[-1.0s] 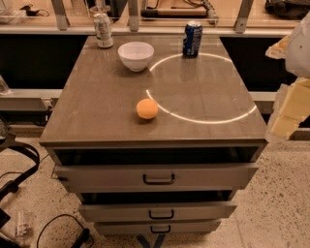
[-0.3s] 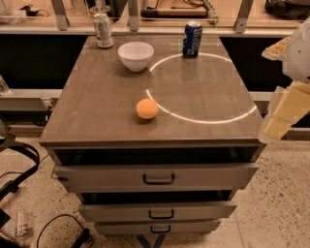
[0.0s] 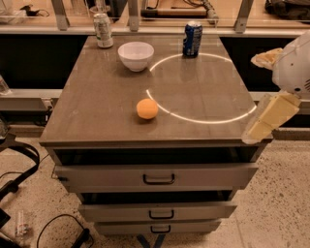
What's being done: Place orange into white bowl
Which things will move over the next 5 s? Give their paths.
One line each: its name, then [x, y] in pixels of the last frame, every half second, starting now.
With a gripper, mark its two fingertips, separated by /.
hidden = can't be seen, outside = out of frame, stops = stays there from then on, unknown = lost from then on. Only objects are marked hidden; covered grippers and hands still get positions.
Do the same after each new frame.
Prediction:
robot gripper with yellow fingers: [247, 140]/[252, 60] [228, 136]/[239, 62] [213, 132]/[230, 63] [192, 130]/[208, 64] [168, 127]/[184, 62] [150, 128]/[166, 62] [137, 129]/[152, 65] [134, 130]/[149, 70] [139, 135]/[154, 78] [141, 134]/[155, 85] [137, 124]/[145, 97]

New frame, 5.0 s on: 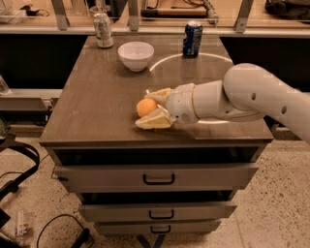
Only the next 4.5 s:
orange: [147, 108] [145, 109] [141, 94] [138, 70] [134, 47] [137, 37] [138, 34] [138, 36] stops
robot gripper with yellow fingers: [137, 124]/[145, 97] [136, 121]/[143, 99] [133, 104]/[140, 84] [129, 79]/[138, 62] [125, 55]/[136, 39] [127, 43]/[138, 32] [128, 37]/[139, 31] stops

